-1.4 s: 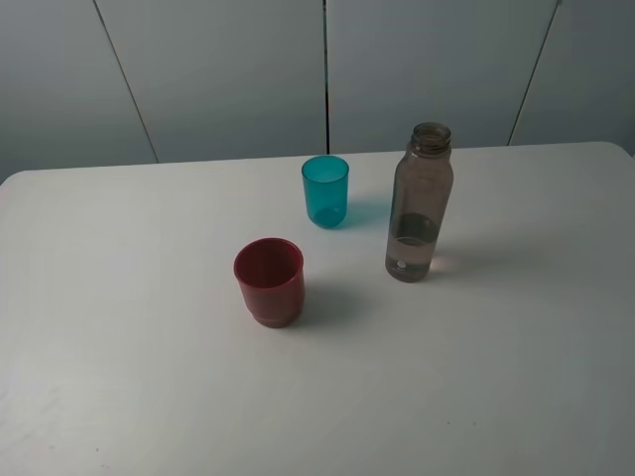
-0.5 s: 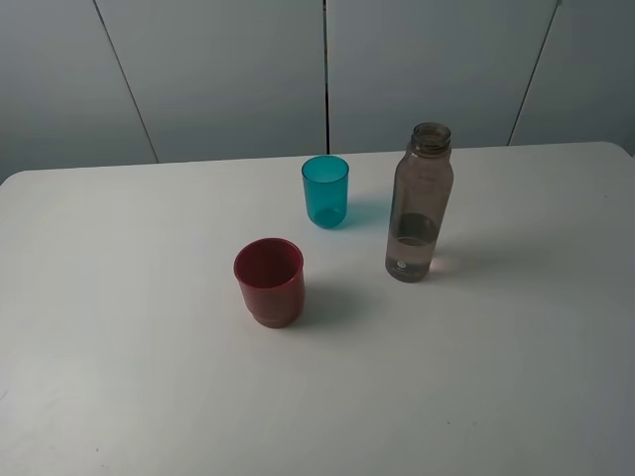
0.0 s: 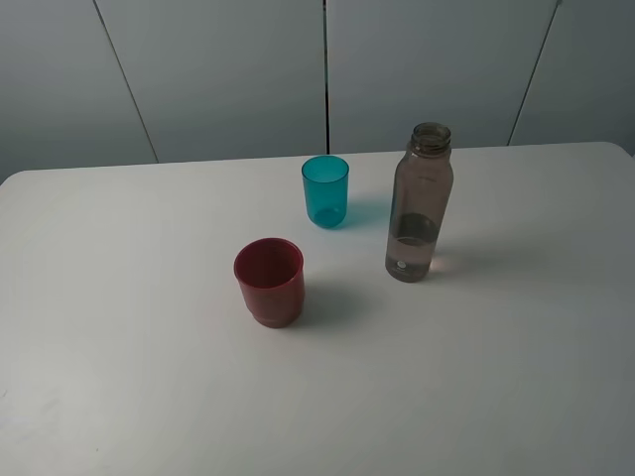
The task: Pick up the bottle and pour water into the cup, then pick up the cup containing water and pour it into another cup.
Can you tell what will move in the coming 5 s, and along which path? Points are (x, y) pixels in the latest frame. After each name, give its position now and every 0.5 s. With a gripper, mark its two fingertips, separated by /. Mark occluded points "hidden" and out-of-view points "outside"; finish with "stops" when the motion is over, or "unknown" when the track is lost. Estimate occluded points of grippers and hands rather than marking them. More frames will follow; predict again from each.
translucent brown bottle: (419, 204) (419, 204) (419, 204) (419, 204) (419, 204) (419, 204) (419, 204) (419, 204) (414, 203) (412, 197) (411, 176)
black robot gripper: outside outside outside (439, 196)/(521, 177) (414, 218)/(490, 197) (393, 236)/(464, 215) (377, 213)/(446, 199) (370, 199)/(439, 189) (379, 197)/(433, 190) (378, 194)/(431, 185) (378, 182)/(428, 164)

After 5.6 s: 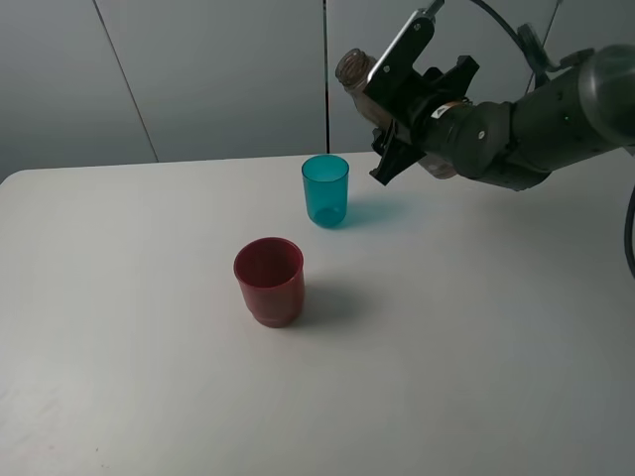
translucent brown bottle: (397, 116) (396, 124) (396, 133) (399, 125) (403, 117) (404, 110) (401, 108) (401, 105) (404, 98) (399, 91) (395, 86)
black robot gripper: (376, 137)/(410, 93) (382, 148)/(400, 98) (387, 159)/(390, 102) (390, 151)/(389, 95) (394, 143)/(388, 88) (395, 137)/(386, 83) (394, 135)/(381, 81) (394, 133)/(379, 80) (400, 125)/(382, 74) (399, 119)/(376, 70) (399, 114)/(371, 67)

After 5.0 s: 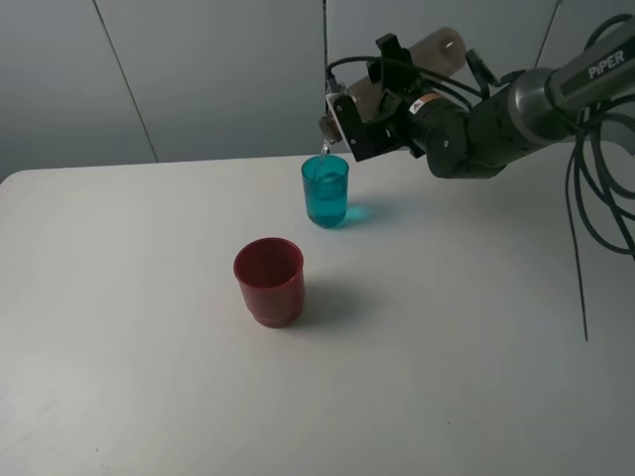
translucent brown bottle: (395, 86) (395, 81) (386, 80) (381, 73) (382, 73) (397, 83) (419, 100) (443, 115) (468, 126) (476, 143) (478, 154)
black robot gripper: (399, 114)/(371, 67) (399, 108)/(367, 63) (393, 106)/(357, 62) (391, 97)/(350, 57) (391, 97)/(350, 57) (395, 103)/(379, 69) (403, 111)/(425, 89) (414, 118)/(467, 108) (437, 124)/(491, 122) (445, 140)/(499, 140) (440, 151)/(503, 150)

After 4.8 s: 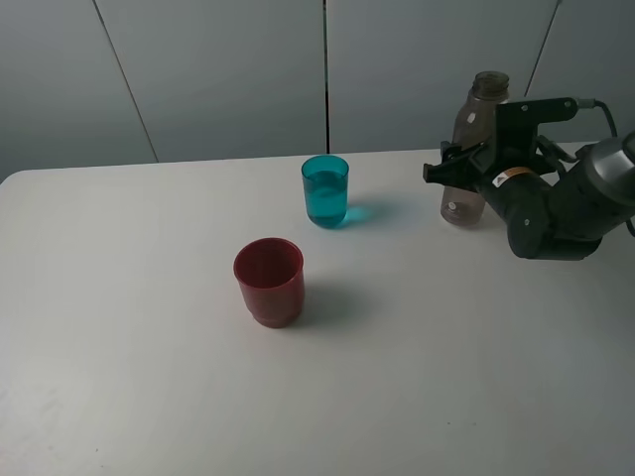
black robot gripper: (444, 148)/(498, 148) (435, 154)/(509, 153) (450, 83)/(529, 78) (403, 49)/(481, 26) (344, 111)/(408, 79) (328, 180)/(379, 139) (320, 206)/(365, 162) (316, 209)/(360, 166) (313, 207)/(357, 166) (309, 206)/(353, 166) (300, 202)/(345, 163)

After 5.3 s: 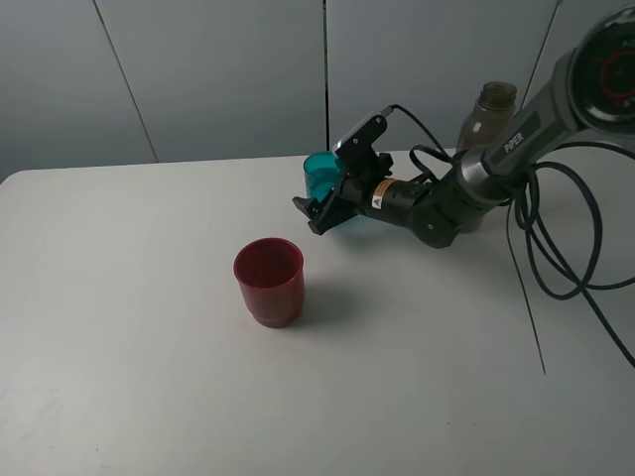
translucent teal cup: (327, 187) (328, 187) (328, 183) (329, 182) (338, 170) (347, 158) (345, 155) (312, 170) (310, 175) stops
black robot gripper: (295, 200)/(339, 162) (293, 196)/(338, 159) (300, 191)/(342, 165) (300, 191)/(344, 163) (307, 184)/(355, 152) (314, 177)/(367, 140) (312, 181)/(364, 134) (285, 201)/(328, 141) (288, 206)/(322, 142) (297, 214)/(314, 142) (303, 215)/(311, 141)

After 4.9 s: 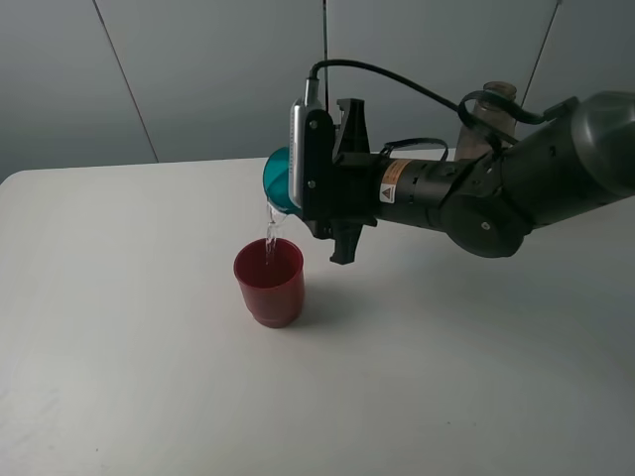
translucent teal cup: (309, 180) (312, 167) (313, 162) (312, 162) (312, 162) (306, 173) (302, 174) (300, 165) (297, 160) (294, 164) (312, 150)
black robot gripper: (302, 217)/(311, 143) (309, 204)/(311, 129) (313, 199)/(310, 124) (316, 198)/(309, 122) (320, 197)/(308, 120) (324, 205)/(296, 135) (326, 201)/(271, 148) (328, 189)/(267, 138) (327, 183)/(261, 137) (314, 188)/(270, 137) (289, 178)/(322, 115)

